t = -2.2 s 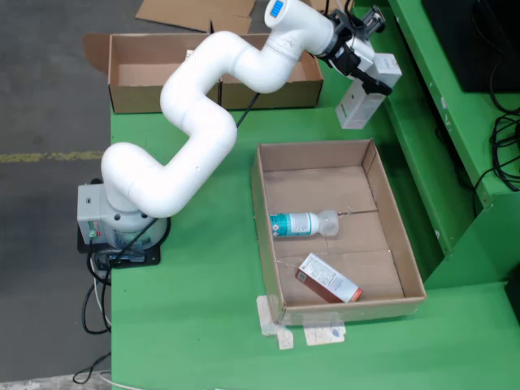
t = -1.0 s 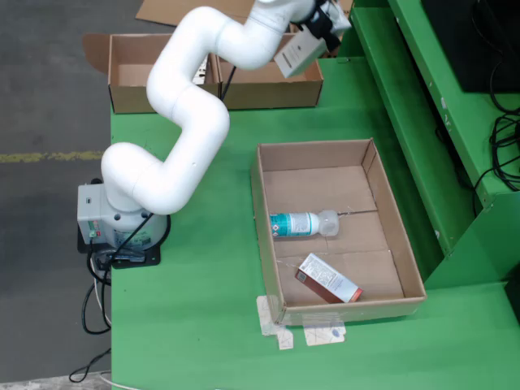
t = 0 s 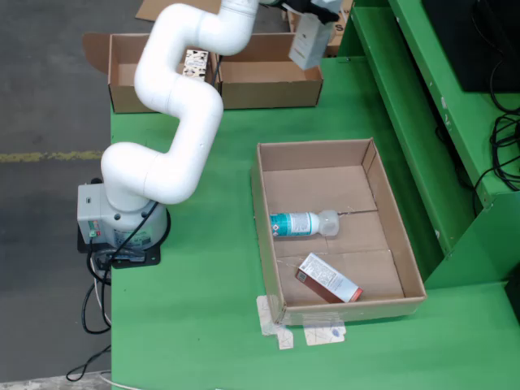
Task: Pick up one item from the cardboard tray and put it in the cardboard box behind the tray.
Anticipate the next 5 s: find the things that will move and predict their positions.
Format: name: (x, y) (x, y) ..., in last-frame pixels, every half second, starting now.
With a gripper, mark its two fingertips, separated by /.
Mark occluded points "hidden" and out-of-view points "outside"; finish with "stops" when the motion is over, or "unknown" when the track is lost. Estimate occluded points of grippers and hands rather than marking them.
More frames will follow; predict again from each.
white carton: (315, 28) (295, 26) (271, 26) (257, 28) (262, 37) (262, 48) (266, 52) (270, 55) (278, 58) (282, 59) (280, 62)
black two-finger gripper: (334, 18)/(327, 1) (313, 15)/(306, 0) (294, 14)/(286, 0) (282, 16)/(274, 1) (286, 25)/(278, 8) (287, 36)/(279, 19) (289, 41)/(281, 24) (291, 46)/(284, 29) (297, 50)/(289, 33) (301, 52)/(292, 34) (307, 54)/(288, 29)

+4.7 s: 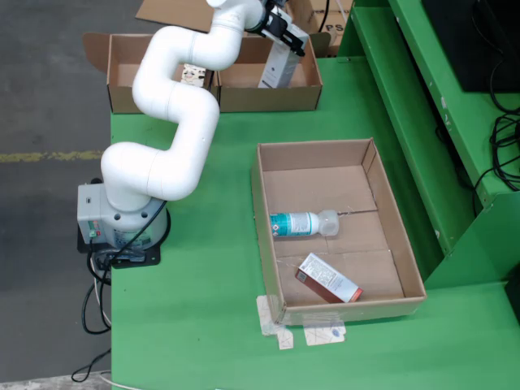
black two-finger gripper: (301, 52)/(292, 34) (311, 55)/(284, 26) (313, 54)/(284, 23) (314, 47)/(284, 14) (318, 38)/(288, 5) (313, 31)/(282, 0) (299, 34)/(268, 0) (291, 47)/(259, 6) (289, 71)/(252, 25) (286, 98)/(246, 49) (286, 117)/(246, 72)

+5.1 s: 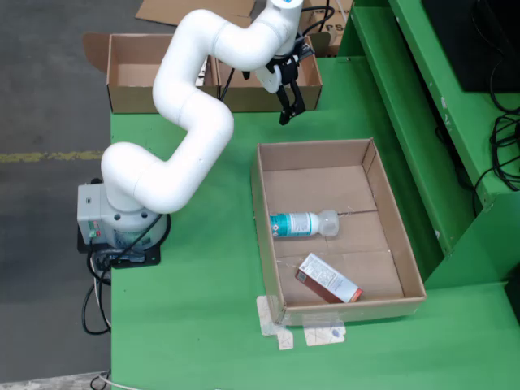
black two-finger gripper: (287, 120)/(246, 76) (285, 125)/(247, 79) (282, 131)/(246, 84) (279, 141)/(246, 90) (278, 149)/(249, 96) (287, 158)/(259, 103) (300, 172)/(273, 114) (319, 196)/(286, 108) (328, 230)/(300, 120) (318, 262)/(306, 142) (313, 274)/(307, 152)

